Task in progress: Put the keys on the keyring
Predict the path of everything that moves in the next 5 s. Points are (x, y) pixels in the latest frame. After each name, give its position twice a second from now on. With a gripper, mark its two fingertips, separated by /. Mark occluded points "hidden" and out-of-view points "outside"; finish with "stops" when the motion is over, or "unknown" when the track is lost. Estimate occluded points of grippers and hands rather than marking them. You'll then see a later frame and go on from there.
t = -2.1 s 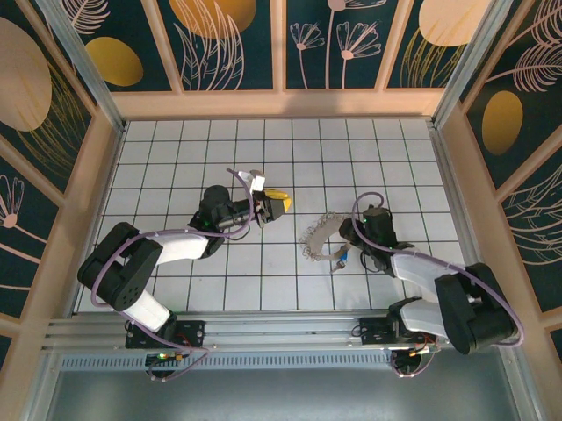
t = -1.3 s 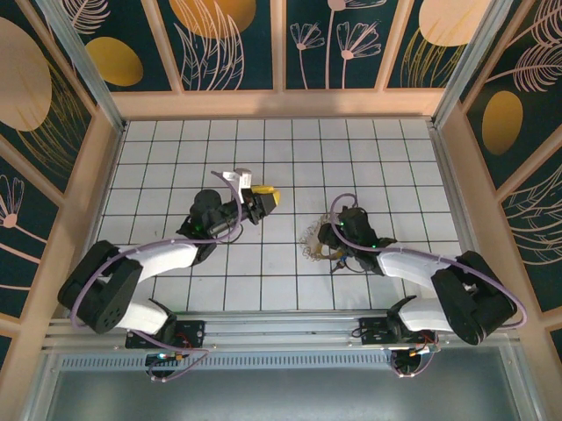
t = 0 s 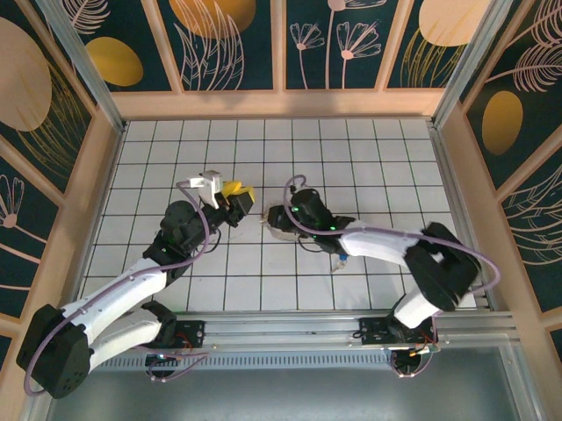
robot's left gripper: (241, 183)/(252, 188) (251, 188)/(263, 193) (259, 190)/(270, 194) (261, 188)/(272, 193) (262, 189)/(273, 194) (265, 189)/(276, 194) stops
robot's right gripper: (272, 213)/(283, 215) (313, 231)/(325, 232) (309, 236)/(320, 237) (309, 230)/(319, 231) (306, 226)/(316, 226) (304, 231)/(314, 229) (306, 232)/(316, 229) (311, 229)/(318, 227) (313, 228)/(313, 228) (310, 226)/(311, 226) (314, 223)/(314, 223)

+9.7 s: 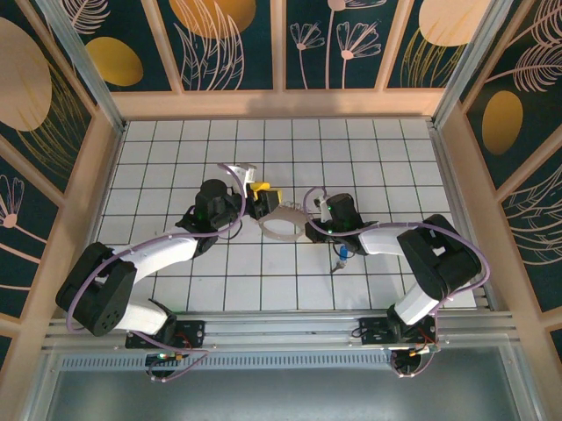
large metal keyring with small rings: (284, 222) (284, 222) (284, 222) (284, 222) (284, 221) (284, 219) (284, 206) (289, 206) (291, 212) (290, 216) (290, 218)
robot's left gripper: (270, 186)/(281, 191) (270, 186)/(281, 191) (270, 186)/(282, 191) (271, 186)/(282, 191) (271, 186)/(282, 192) (271, 186)/(282, 192) (271, 173)/(283, 179) (274, 163)/(285, 171) (286, 182)/(290, 191) (292, 186)/(294, 194) (296, 186)/(297, 193)
robot's right gripper: (307, 228)/(310, 227) (306, 228)/(310, 227) (299, 221)/(303, 220) (299, 227)/(306, 225) (301, 230)/(307, 228) (304, 228)/(305, 228) (305, 192)/(306, 192) (301, 178)/(301, 178) (305, 189)/(305, 188) stops

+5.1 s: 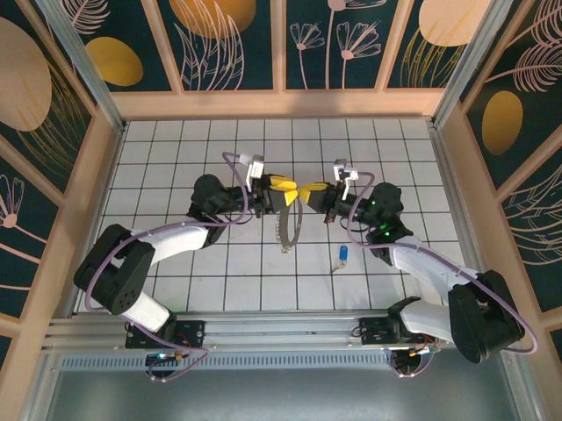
large metal keyring with small rings: (290, 218) (291, 218) (289, 220) (303, 217) (311, 215) (302, 216) (301, 228) (305, 223) (305, 222) (305, 218) (307, 209)
robot's left gripper: (296, 185)/(297, 192) (297, 187)/(298, 194) (298, 189)/(299, 191) (298, 192)/(298, 192) (303, 196)/(303, 197) (303, 198)/(303, 198) (303, 198)/(303, 198) (303, 198)/(303, 198) (299, 188)/(301, 191) (285, 166)/(296, 179) (262, 155)/(282, 161)
robot's right gripper: (302, 189)/(302, 189) (302, 190)/(302, 190) (301, 190)/(301, 190) (300, 192)/(301, 190) (320, 182)/(326, 177) (321, 202)/(325, 197) (313, 206)/(315, 201) (307, 199)/(307, 198) (309, 196)/(309, 196) (310, 189)/(310, 188) (312, 182)/(312, 182)

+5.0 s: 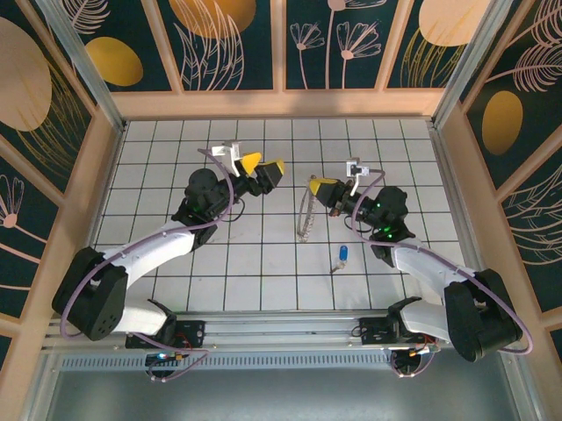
large metal keyring with small rings: (307, 209) (307, 202) (307, 196) (307, 190) (306, 186) (306, 187) (305, 189) (304, 187) (302, 189) (302, 189) (294, 189)
robot's left gripper: (261, 155)/(281, 161) (268, 150)/(286, 157) (284, 157)/(292, 164) (296, 161)/(300, 165) (302, 158)/(305, 163) (304, 161)/(305, 164) (305, 163)/(306, 165) (305, 162)/(306, 163) (305, 162)/(305, 162) (303, 160)/(303, 160) (290, 155)/(290, 155)
robot's right gripper: (312, 182)/(312, 182) (313, 168)/(313, 168) (313, 168)/(313, 168) (315, 163)/(315, 163) (313, 162)/(313, 162) (312, 163)/(312, 163) (311, 161)/(311, 161) (309, 162)/(310, 162) (309, 162)/(309, 162) (327, 155)/(331, 152) (337, 185)/(344, 187)

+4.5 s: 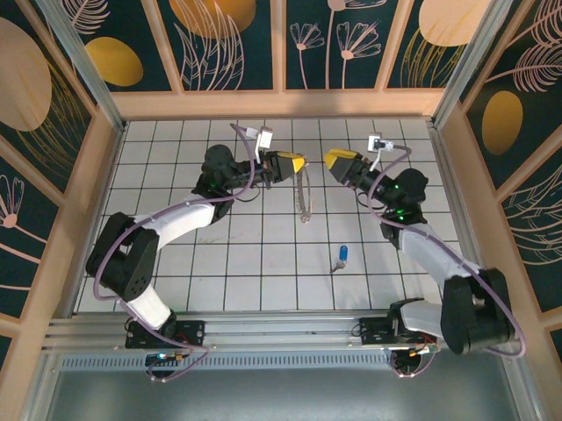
large metal keyring with small rings: (302, 189) (294, 189) (285, 189) (285, 193) (295, 200) (299, 206) stops
robot's left gripper: (303, 160)/(303, 160) (290, 154)/(290, 155) (287, 163)/(288, 164) (285, 171)/(286, 172) (293, 180)/(293, 181) (299, 183)/(299, 183) stops
robot's right gripper: (327, 155)/(330, 152) (337, 185)/(344, 187) (347, 207)/(356, 212) (344, 226)/(354, 230) (348, 229)/(358, 234) (349, 234)/(359, 238) (348, 236)/(359, 240) (348, 245)/(357, 249) (342, 256)/(351, 258) (342, 258)/(346, 260) (342, 258)/(346, 259)

